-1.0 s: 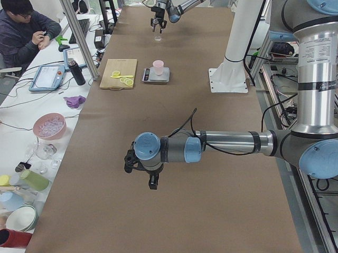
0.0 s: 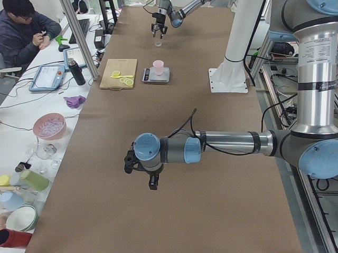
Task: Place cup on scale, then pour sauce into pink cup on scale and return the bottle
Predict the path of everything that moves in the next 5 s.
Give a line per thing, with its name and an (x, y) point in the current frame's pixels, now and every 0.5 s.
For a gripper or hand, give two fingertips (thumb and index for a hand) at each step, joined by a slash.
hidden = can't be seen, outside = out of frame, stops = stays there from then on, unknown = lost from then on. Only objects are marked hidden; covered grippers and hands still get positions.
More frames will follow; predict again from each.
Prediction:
robot's right gripper: (161, 41)/(155, 39) (162, 41)/(155, 39) (163, 40)/(154, 39) (163, 40)/(154, 38) (165, 37)/(157, 35) (162, 28)/(156, 26) (156, 23)/(154, 20) (153, 18)/(155, 15) (159, 14)/(159, 9) (165, 11)/(165, 5) (164, 10)/(165, 5)

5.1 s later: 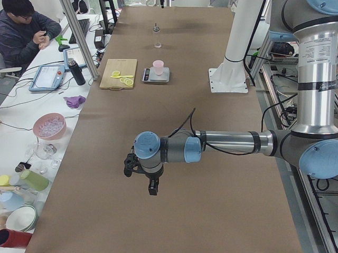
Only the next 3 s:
hand on the left: (45, 32)/(45, 36) (44, 32)/(46, 36) (45, 32)/(47, 36) (49, 32)/(51, 35) (50, 31)/(52, 35) (42, 21)/(44, 22) (35, 13)/(36, 12)

